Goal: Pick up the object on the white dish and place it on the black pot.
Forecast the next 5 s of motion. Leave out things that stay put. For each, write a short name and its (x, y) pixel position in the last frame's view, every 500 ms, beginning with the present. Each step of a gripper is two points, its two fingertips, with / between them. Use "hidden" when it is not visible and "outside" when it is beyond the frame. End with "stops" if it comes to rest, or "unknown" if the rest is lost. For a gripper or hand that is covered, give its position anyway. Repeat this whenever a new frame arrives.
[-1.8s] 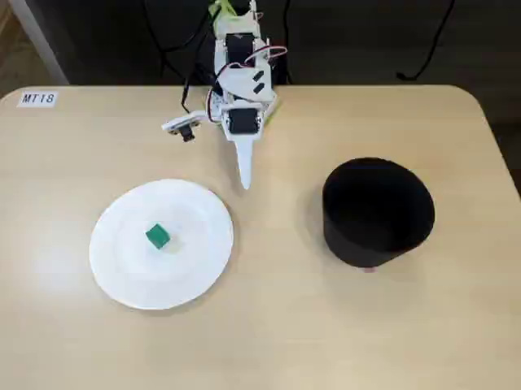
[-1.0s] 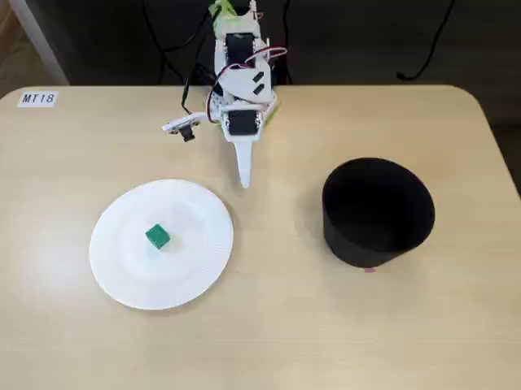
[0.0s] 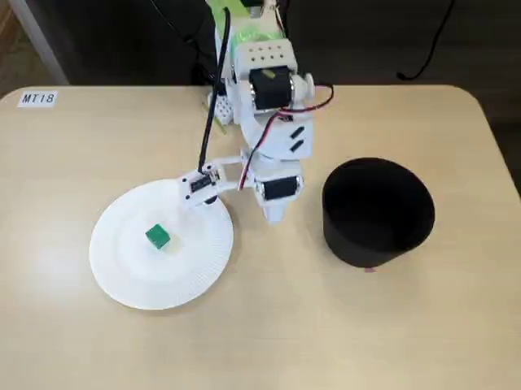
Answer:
small green cube: (158, 236) (158, 236) (158, 236) (158, 236) (158, 236) (159, 236) (163, 233) (166, 230) (162, 233) (170, 192) (314, 143)
white robot gripper: (274, 224)/(272, 219) (267, 253)/(265, 245) (247, 262)/(247, 253) (214, 255)/(223, 240) (182, 248)/(200, 227) (156, 242)/(180, 217) (157, 240)/(178, 219) (157, 238)/(175, 222) (154, 239)/(167, 224) (159, 196)/(176, 183) (313, 146)/(307, 140)

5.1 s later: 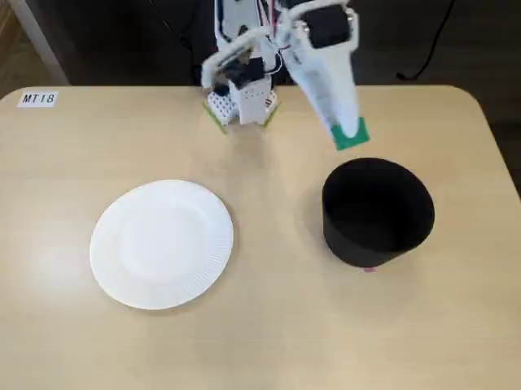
small green cube: (350, 133) (404, 152) (398, 177) (392, 194) (386, 205) (381, 214) (379, 221) stops
white robot gripper: (352, 136)/(339, 132) (414, 155)/(391, 154) (409, 182)/(387, 175) (403, 199)/(383, 190) (395, 211)/(377, 200) (391, 216)/(373, 206) (393, 211)/(370, 204) (359, 177)/(347, 172) (276, 123)/(275, 120) (238, 131)/(238, 128) (246, 167)/(246, 163)

